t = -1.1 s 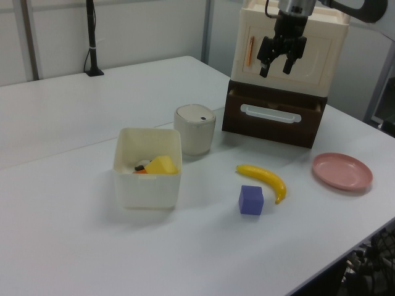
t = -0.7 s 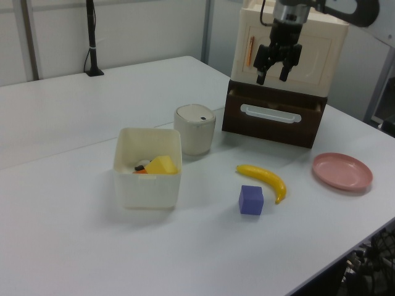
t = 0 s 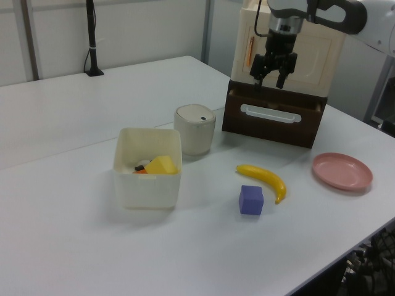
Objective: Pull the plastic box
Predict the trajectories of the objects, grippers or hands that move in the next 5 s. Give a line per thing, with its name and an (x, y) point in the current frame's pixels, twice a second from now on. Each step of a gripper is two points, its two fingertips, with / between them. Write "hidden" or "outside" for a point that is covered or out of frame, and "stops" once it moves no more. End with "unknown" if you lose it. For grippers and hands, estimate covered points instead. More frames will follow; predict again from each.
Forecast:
white plastic box: (148, 168) (148, 168) (148, 168) (148, 168) (148, 168) (148, 168) (148, 168) (148, 168) (152, 167) (159, 168) (166, 170)
gripper: (280, 88)/(258, 91) (284, 85)/(263, 88) (282, 86)/(262, 89) (244, 98)/(232, 107) (221, 106)/(220, 119) (186, 127)/(187, 142) (169, 147)/(167, 164) (170, 151)/(167, 168) (182, 155)/(179, 171) (189, 157)/(187, 173) (196, 152)/(196, 168)

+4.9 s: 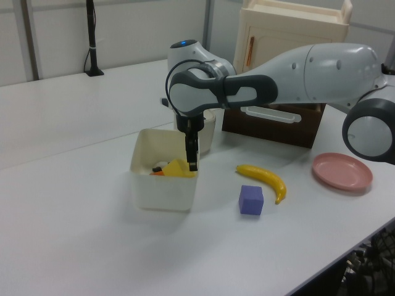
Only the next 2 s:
gripper: (194, 154)/(194, 170) (199, 146)/(198, 162) (219, 113)/(210, 128) (273, 92)/(255, 101) (276, 85)/(253, 90)

